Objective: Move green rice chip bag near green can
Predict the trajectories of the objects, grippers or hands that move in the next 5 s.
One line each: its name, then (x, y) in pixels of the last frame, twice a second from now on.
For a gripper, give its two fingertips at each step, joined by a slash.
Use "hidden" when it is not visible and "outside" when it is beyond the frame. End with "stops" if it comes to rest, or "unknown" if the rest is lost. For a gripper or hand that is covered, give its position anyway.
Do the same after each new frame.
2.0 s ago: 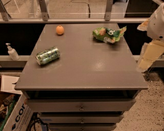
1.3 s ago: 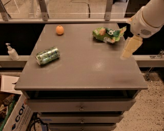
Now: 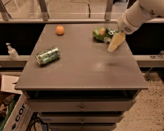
green rice chip bag: (109, 35) (109, 35) (109, 35) (110, 34) (110, 34) (109, 34) (107, 34) (100, 35) (93, 37) (87, 38) (84, 41)
robot gripper with yellow fingers: (110, 50)/(117, 20) (104, 48)/(111, 22) (101, 46)/(108, 25) (103, 40)/(107, 28) (104, 37)/(106, 30) (104, 36)/(106, 30) (103, 36)/(105, 30) (96, 37)/(98, 30) (90, 39)/(92, 31) (85, 41)/(87, 31) (81, 43)/(83, 33)

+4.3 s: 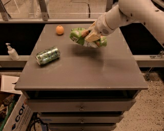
green rice chip bag: (88, 38) (85, 40) (82, 43) (80, 46) (79, 48) (78, 49) (77, 50) (77, 50) (77, 51) stops
green can: (48, 56) (48, 56) (48, 56) (48, 56) (48, 56) (47, 56) (46, 55) (45, 55) (44, 56) stops
robot gripper with yellow fingers: (86, 40)/(87, 31) (83, 42)/(84, 32) (79, 45)/(81, 35) (77, 48)/(79, 38) (77, 51)/(77, 41) (75, 52)/(76, 42) (74, 52)/(75, 42) (78, 56)/(79, 38) (81, 59)/(82, 33) (84, 61)/(86, 29) (88, 61)/(91, 28)

